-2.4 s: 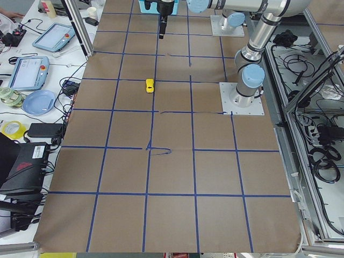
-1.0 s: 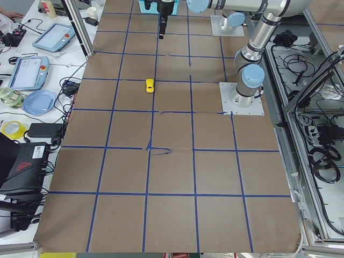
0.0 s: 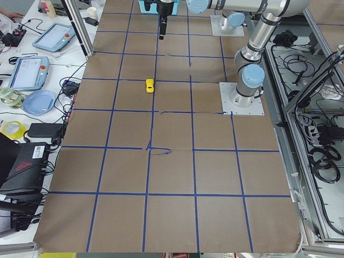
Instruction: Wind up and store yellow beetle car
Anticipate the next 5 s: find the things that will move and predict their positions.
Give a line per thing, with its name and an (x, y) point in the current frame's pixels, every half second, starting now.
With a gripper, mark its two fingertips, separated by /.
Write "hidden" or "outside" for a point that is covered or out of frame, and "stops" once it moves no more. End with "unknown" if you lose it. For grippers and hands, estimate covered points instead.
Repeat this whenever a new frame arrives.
robot's left gripper: (161, 40)/(161, 29) (161, 40)/(161, 29) (161, 40)/(161, 29) (161, 40)/(162, 29) (161, 40)/(162, 29) (161, 40)/(162, 29) (161, 40)/(162, 29) (161, 40)/(162, 29) (162, 48)/(165, 37) (158, 66)/(166, 56) (148, 76)/(160, 71)

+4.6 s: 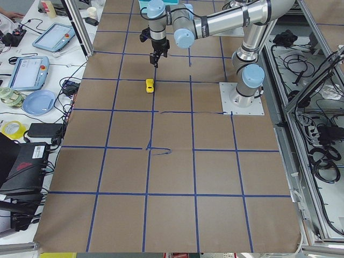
yellow beetle toy car: (150, 85) (150, 85) (150, 85) (150, 85) (150, 85) (150, 85) (150, 86) (150, 86) (150, 87) (149, 91) (149, 94)
robot's left gripper: (156, 68)/(165, 59) (147, 77)/(160, 73) (141, 81)/(154, 80) (141, 80)/(153, 80) (142, 82)/(155, 82) (144, 83)/(156, 82) (145, 84)/(156, 84) (146, 85)/(156, 84) (148, 86)/(154, 85) (147, 90)/(153, 90) (146, 96)/(153, 95)

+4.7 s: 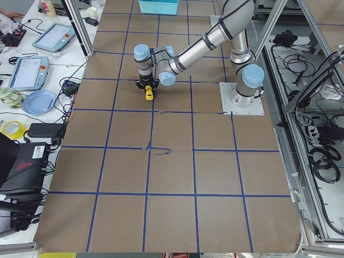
yellow beetle toy car: (149, 93) (149, 95) (149, 98) (148, 100) (149, 102) (149, 103) (151, 81) (153, 59) (154, 53) (155, 46) (156, 40)
robot's left gripper: (147, 92)/(153, 92) (146, 97)/(153, 97) (146, 98)/(153, 98) (146, 99)/(152, 99) (146, 104)/(153, 104) (143, 105)/(155, 105) (142, 102)/(156, 103) (139, 85)/(153, 83) (140, 57)/(152, 50) (149, 41)/(154, 31) (159, 35)/(159, 24)
robot's right gripper: outside outside outside outside outside outside outside outside outside outside (164, 8)/(163, 1)

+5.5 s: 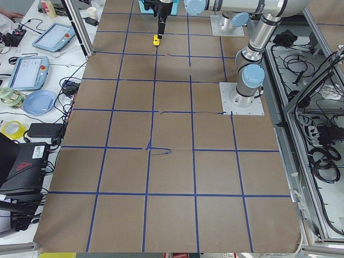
yellow beetle toy car: (156, 40) (156, 40) (156, 40) (156, 40) (156, 40) (155, 35) (150, 17) (148, 5) hidden hidden hidden
robot's right gripper: (163, 25)/(157, 19) (161, 34)/(151, 29) (161, 37)/(150, 35) (162, 40)/(151, 39) (162, 41)/(153, 40) (159, 40)/(154, 39) (154, 22)/(148, 21) (151, 2)/(146, 1) outside outside (162, 1)/(157, 1)

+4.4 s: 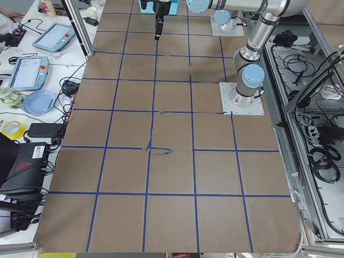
robot's right gripper: outside outside (164, 5)/(159, 5) (164, 5)/(159, 5) (165, 0)/outside outside outside outside outside outside outside

